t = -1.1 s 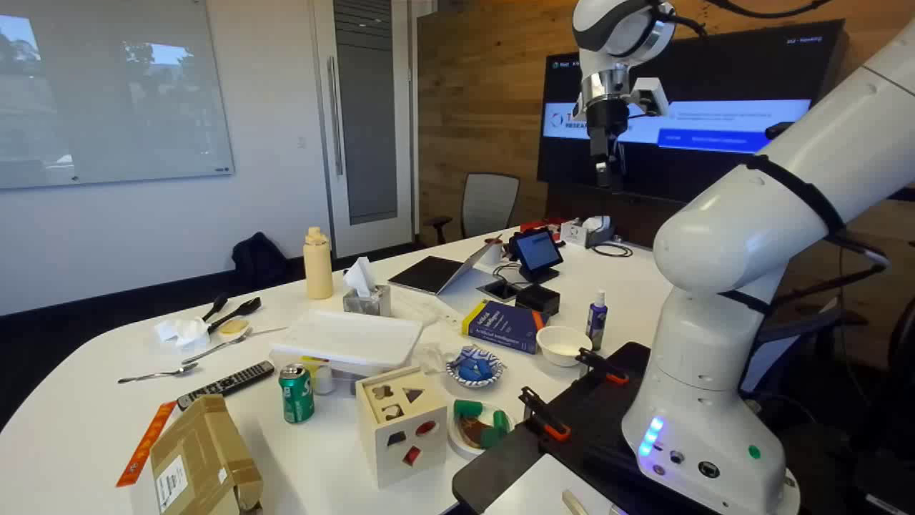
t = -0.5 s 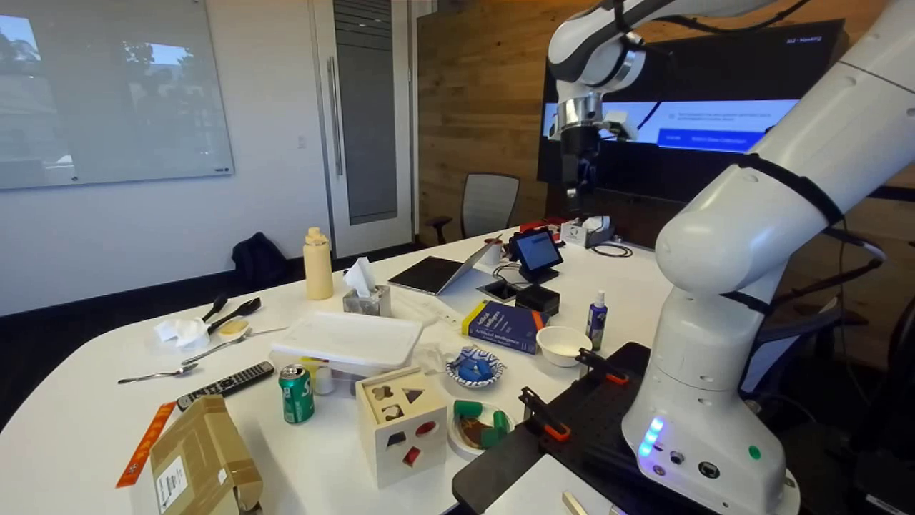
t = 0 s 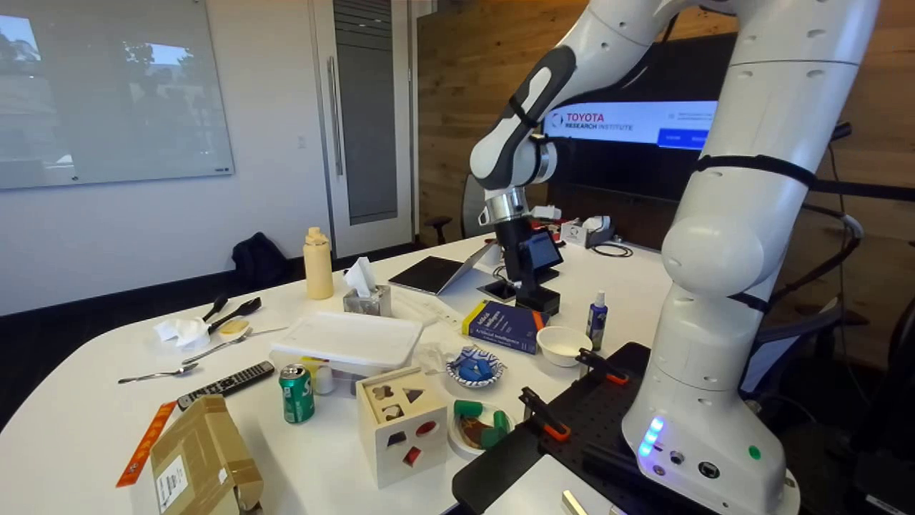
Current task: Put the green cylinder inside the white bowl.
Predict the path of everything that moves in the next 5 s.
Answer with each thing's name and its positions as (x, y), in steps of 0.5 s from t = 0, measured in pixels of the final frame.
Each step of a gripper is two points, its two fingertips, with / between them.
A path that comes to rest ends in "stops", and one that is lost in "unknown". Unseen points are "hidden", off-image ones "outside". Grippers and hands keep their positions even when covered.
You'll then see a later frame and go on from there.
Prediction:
green cylinder: (467, 409) (467, 409) (467, 409) (470, 409) (473, 408) (479, 392) (488, 357) (500, 324) (542, 320) (553, 332) (552, 339)
gripper: (530, 290)/(523, 297) (505, 365)/(503, 380) (482, 394)/(482, 410) (469, 396)/(470, 411) (470, 405)/(471, 412) (466, 401)/(466, 407) (449, 363)/(449, 369) (497, 321)/(494, 328) (545, 314)/(541, 321) (558, 328)/(553, 335) (561, 324)/(550, 337)

